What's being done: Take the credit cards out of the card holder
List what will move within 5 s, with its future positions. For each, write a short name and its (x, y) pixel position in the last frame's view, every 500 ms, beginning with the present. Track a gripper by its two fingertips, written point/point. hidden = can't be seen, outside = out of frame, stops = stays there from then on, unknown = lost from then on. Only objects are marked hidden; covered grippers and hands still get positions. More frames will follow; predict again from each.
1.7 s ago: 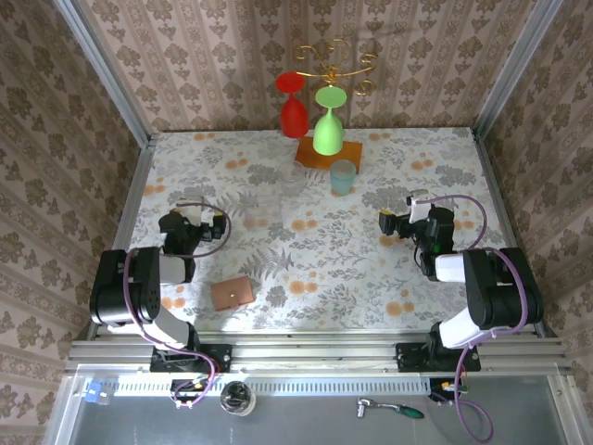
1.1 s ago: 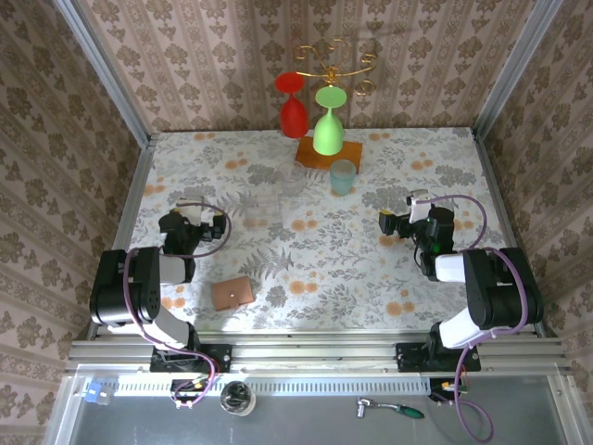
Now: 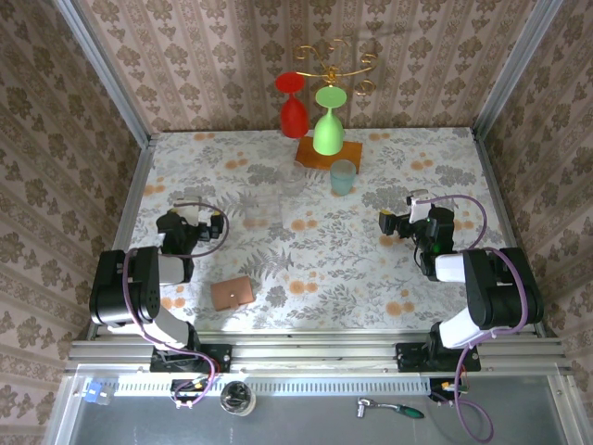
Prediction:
clear acrylic card stand: (263, 210) (263, 210) (263, 210) (263, 210) (263, 210) (263, 210) (265, 210) (273, 212) (288, 214) (308, 215) (311, 215)
robot's left gripper: (186, 208)/(217, 211) (186, 208)/(217, 211) (181, 202)/(213, 204) (178, 188)/(213, 186) (195, 205)/(225, 196) (218, 199)/(242, 192) (237, 197)/(258, 190) (256, 200)/(277, 197) (268, 213)/(290, 208) (288, 212)/(309, 205) (294, 214)/(315, 206)
robot's right gripper: (384, 210)/(413, 204) (386, 209)/(416, 205) (391, 201)/(422, 197) (391, 203)/(423, 201) (391, 209)/(423, 208) (392, 212)/(425, 210) stops

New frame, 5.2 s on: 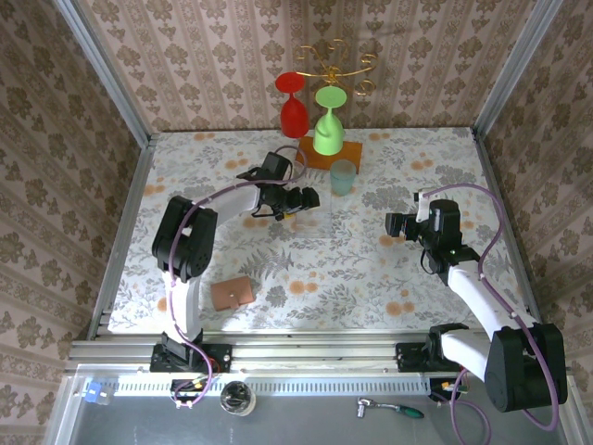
pink leather card holder: (233, 293) (233, 293) (233, 293) (233, 294) (237, 297) (245, 297) (245, 297) (245, 297) (245, 297) (247, 297) (255, 292)
robot's left gripper: (296, 213)/(316, 206) (273, 219)/(295, 211) (238, 253)/(263, 244) (221, 280)/(250, 270) (220, 293)/(250, 281) (231, 301)/(261, 293) (235, 297)/(265, 294) (231, 295)/(262, 295) (233, 294)/(264, 296) stops

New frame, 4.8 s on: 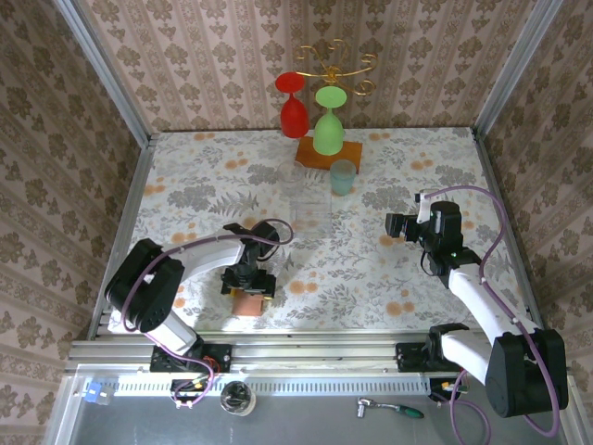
pink leather card holder: (248, 297) (265, 284) (282, 271) (295, 263) stops
robot's left gripper: (236, 294)/(265, 296) (239, 289)/(266, 291) (265, 264)/(291, 266) (284, 258)/(310, 260) (283, 260)/(311, 261) (285, 260)/(313, 260) (282, 258)/(308, 255) (281, 269)/(302, 264) (284, 267)/(303, 262) (274, 259)/(289, 252) (277, 252)/(279, 251)
robot's right gripper: (392, 214)/(425, 214) (392, 214)/(424, 213) (391, 213)/(423, 212) (389, 213)/(421, 212) (387, 213)/(419, 212) (383, 215)/(414, 213) (364, 221)/(394, 217) (334, 230)/(362, 227) (331, 236)/(358, 233) (321, 245)/(344, 238) (315, 255)/(331, 251)

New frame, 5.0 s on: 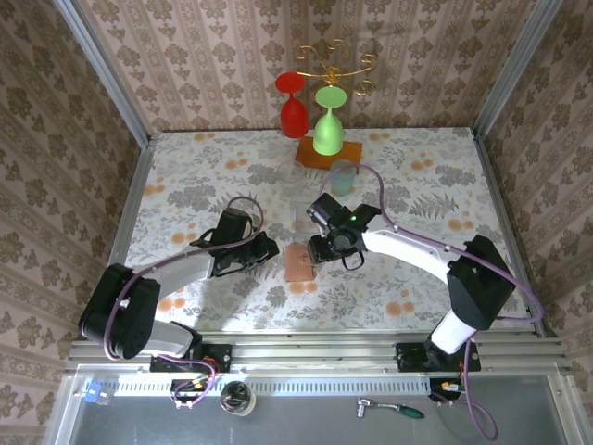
robot's left gripper: (277, 252)/(279, 251) (285, 250)/(286, 250) (285, 252)/(286, 251) (285, 251)/(285, 251) (285, 252)/(285, 252) (285, 254)/(285, 254) (288, 257)/(289, 257) (287, 257)/(287, 257) (283, 257)/(285, 255) stops
robot's right gripper: (315, 255)/(331, 251) (293, 254)/(305, 252) (299, 258)/(308, 257) (299, 260)/(307, 260) (296, 261)/(307, 260) (300, 261)/(304, 261) (302, 260)/(308, 259) (321, 260)/(328, 259) (322, 263)/(329, 263) (316, 262)/(323, 262) (317, 259)/(321, 259)

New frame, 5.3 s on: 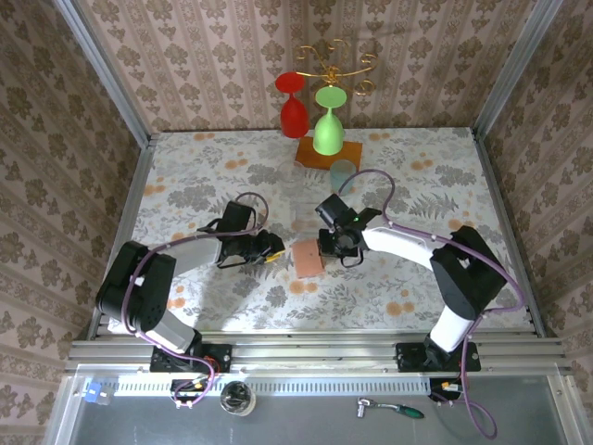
pink leather card holder: (308, 259) (323, 256) (320, 258) (316, 260) (318, 261) (327, 261) (320, 263) (312, 264) stops
robot's left gripper: (279, 253)/(284, 249) (279, 250)/(289, 242) (279, 244)/(289, 237) (277, 248)/(287, 240) (280, 252)/(290, 245) (283, 256)/(293, 249) (289, 252)/(297, 247) (284, 252)/(286, 251) (287, 259)/(288, 259) (286, 263)/(287, 262) (285, 264)/(286, 264)
robot's right gripper: (326, 250)/(329, 250) (338, 249)/(341, 249) (328, 246)/(331, 246) (320, 247)/(323, 246) (344, 250)/(347, 249) (359, 256)/(362, 256) (351, 261)/(354, 261) (344, 264)/(347, 264) (344, 264)/(346, 264) (346, 265)/(348, 265) (350, 266)/(353, 266)

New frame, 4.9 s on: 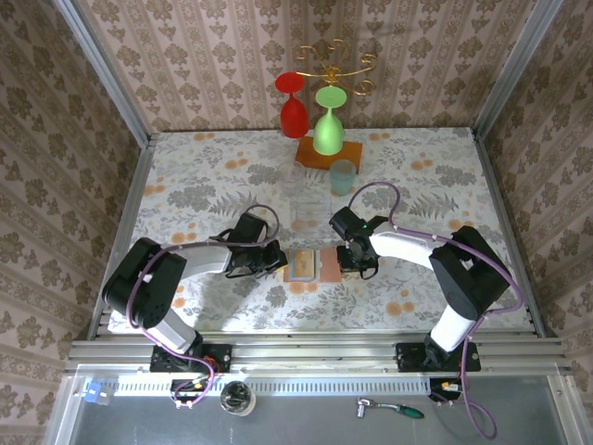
robot's left gripper: (285, 264)/(286, 264) (285, 264)/(286, 264) (286, 264)/(286, 263) (285, 260)/(285, 259) (287, 258)/(287, 258) (291, 255)/(291, 254) (296, 255)/(297, 254) (296, 257)/(297, 257) (297, 257)/(298, 257) (293, 263)/(294, 263) (293, 263)/(294, 263)
robot's right gripper: (350, 266)/(353, 266) (351, 266)/(360, 265) (362, 268)/(375, 266) (356, 256)/(371, 255) (339, 249)/(353, 247) (317, 255)/(328, 255) (321, 266)/(331, 266) (322, 265)/(331, 264) (315, 259)/(324, 258) (303, 256)/(312, 257) (303, 257)/(311, 258)

